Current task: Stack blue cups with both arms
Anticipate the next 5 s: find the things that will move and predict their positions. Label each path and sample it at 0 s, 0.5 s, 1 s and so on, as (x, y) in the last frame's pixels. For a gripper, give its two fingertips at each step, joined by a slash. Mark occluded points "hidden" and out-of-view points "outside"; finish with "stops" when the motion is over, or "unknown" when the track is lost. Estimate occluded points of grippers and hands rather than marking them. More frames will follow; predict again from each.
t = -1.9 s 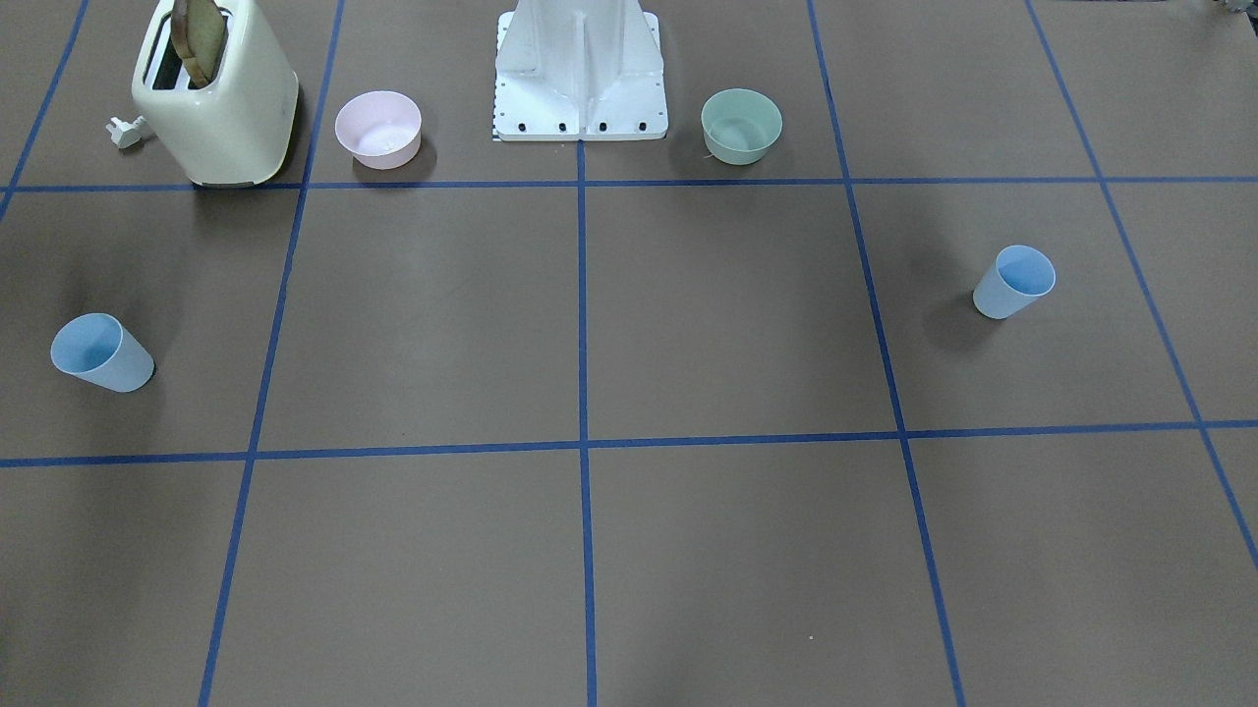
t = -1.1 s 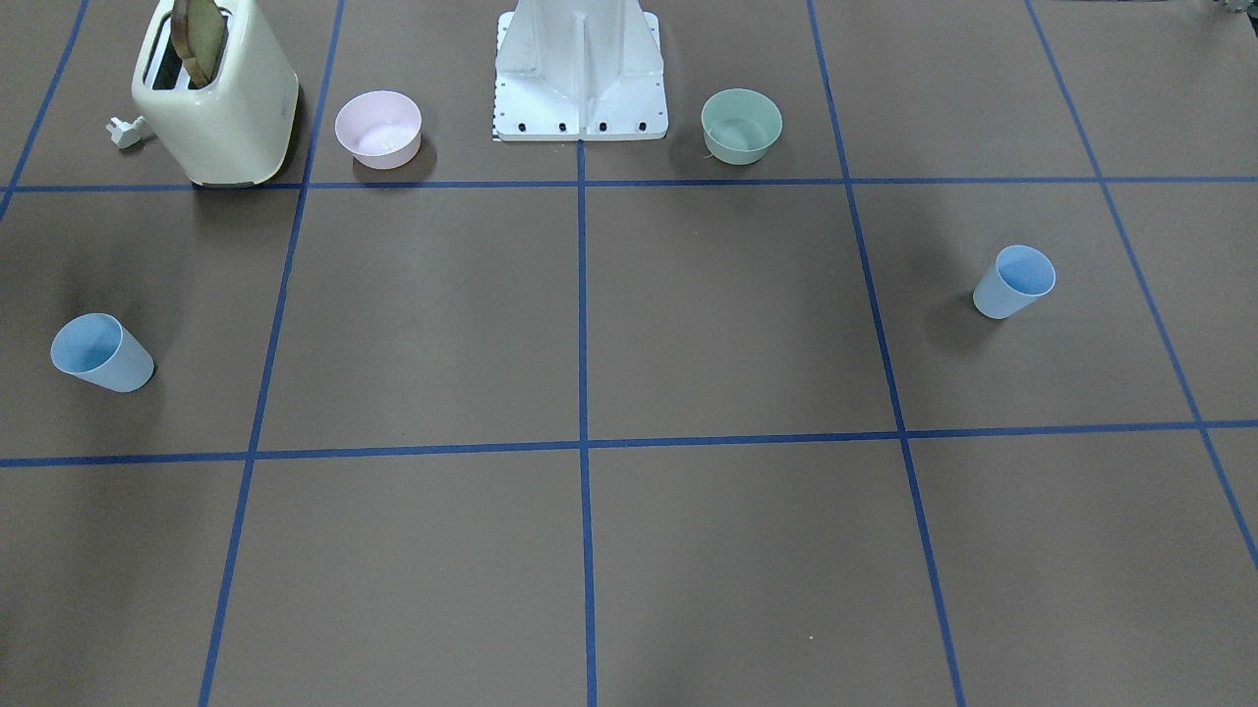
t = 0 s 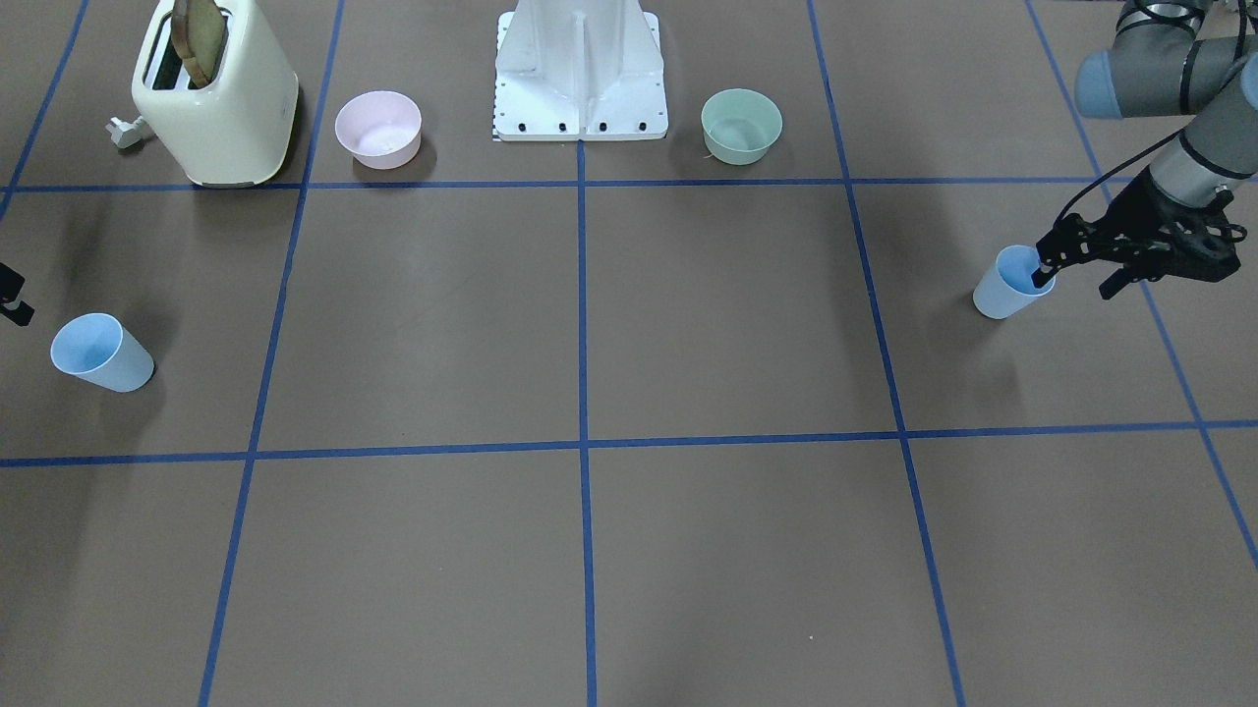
light blue cup: (1014, 283) (1014, 283) (1014, 283) (1008, 283) (985, 275) (933, 254) (866, 242) (796, 236) (789, 241) (768, 249) (718, 266)
robot's left gripper: (1103, 294)/(1040, 284) (1088, 283)/(1026, 273) (1074, 283)/(1023, 275) (1039, 285)/(1034, 284) (995, 277)/(994, 277) (938, 254)/(936, 253) (846, 242)/(843, 242) (821, 245)/(819, 245) (817, 249)/(815, 249) (814, 250)/(812, 250) (740, 270)/(737, 270)
robot's right gripper: (24, 318)/outside (27, 318)/outside (28, 319)/outside (31, 323)/outside (38, 357)/outside (64, 367)/outside (89, 362)/(18, 362) (85, 350)/(14, 351) (90, 344)/(25, 345) (79, 355)/(72, 355) (90, 349)/(88, 349)

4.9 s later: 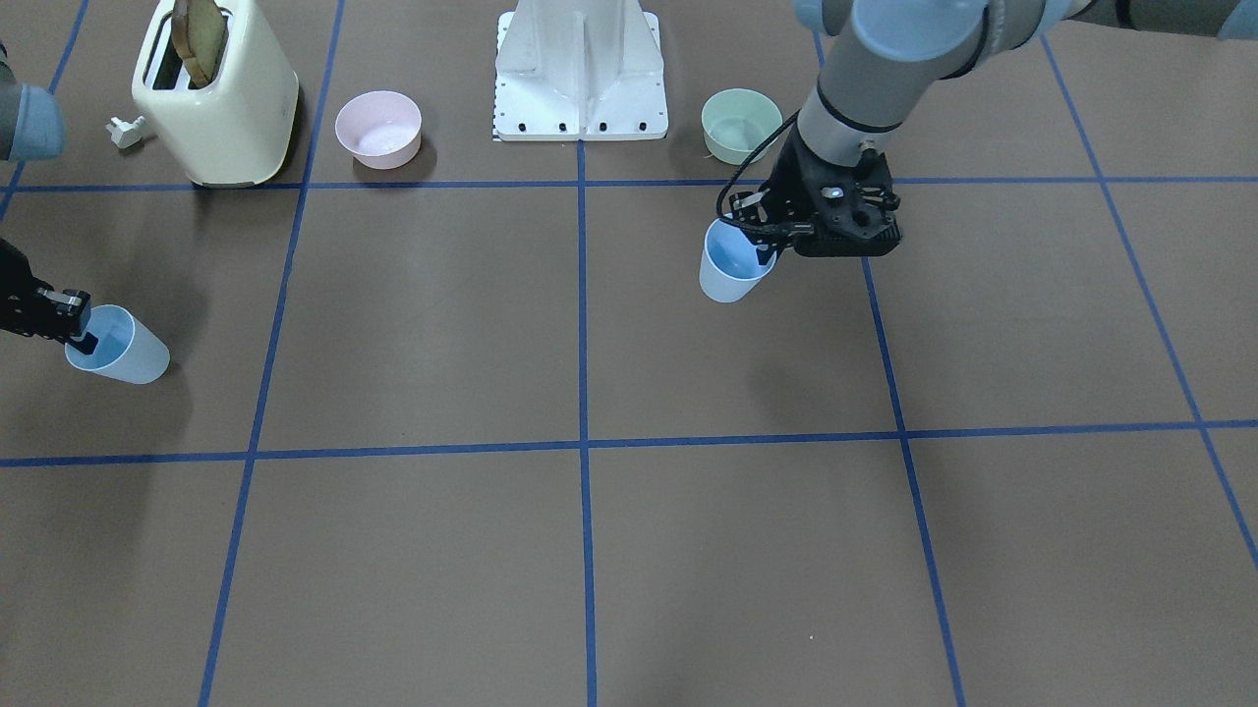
light blue cup: (735, 259) (670, 285) (623, 305) (611, 311) (599, 317) stops
light blue cup: (118, 344) (139, 361) (155, 374) (162, 377) (168, 381) (204, 377) (319, 354) (419, 332) (487, 312) (556, 292) (584, 281)
robot's left gripper: (769, 262)/(766, 262) (672, 297)/(670, 297) (628, 322)/(626, 323) (622, 322)/(620, 322) (626, 324)/(614, 324) (698, 301)/(627, 299) (942, 305)/(861, 290) (1143, 312)/(1057, 290) (1215, 306)/(1129, 283) (1227, 304)/(1140, 282) (1227, 304)/(1140, 282)
robot's right gripper: (88, 347)/(86, 347) (119, 373)/(117, 373) (153, 385)/(151, 385) (155, 385)/(152, 385) (143, 387)/(140, 387) (156, 384)/(153, 384) (304, 358)/(301, 357) (470, 305)/(468, 304) (529, 286)/(526, 285) (540, 286)/(538, 286) (552, 278)/(549, 277)

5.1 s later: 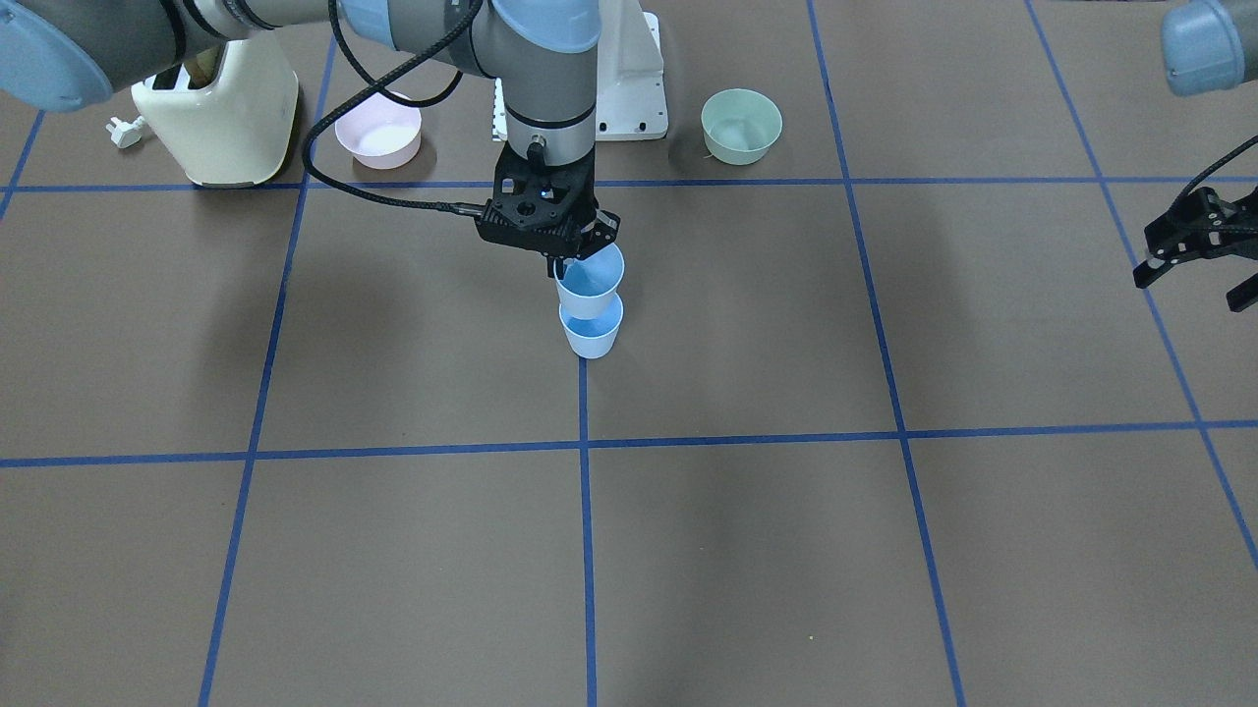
light blue cup: (590, 279) (591, 284) (591, 290) (591, 300) (590, 310) stops
robot's left gripper: (1228, 304)/(1141, 282) (1228, 303)/(1141, 282) (1227, 303)/(1140, 282) (1227, 303)/(1140, 282) (1226, 304)/(1139, 282) (1225, 304)/(1139, 283) (1246, 309)/(1160, 288) outside/(1231, 290) outside outside outside
robot's right gripper: (557, 277)/(555, 276) (563, 281)/(560, 280) (562, 287)/(560, 287) (566, 291)/(563, 290) (569, 297)/(565, 296) (583, 310)/(525, 302) (391, 334)/(294, 330) (69, 361)/outside outside outside outside

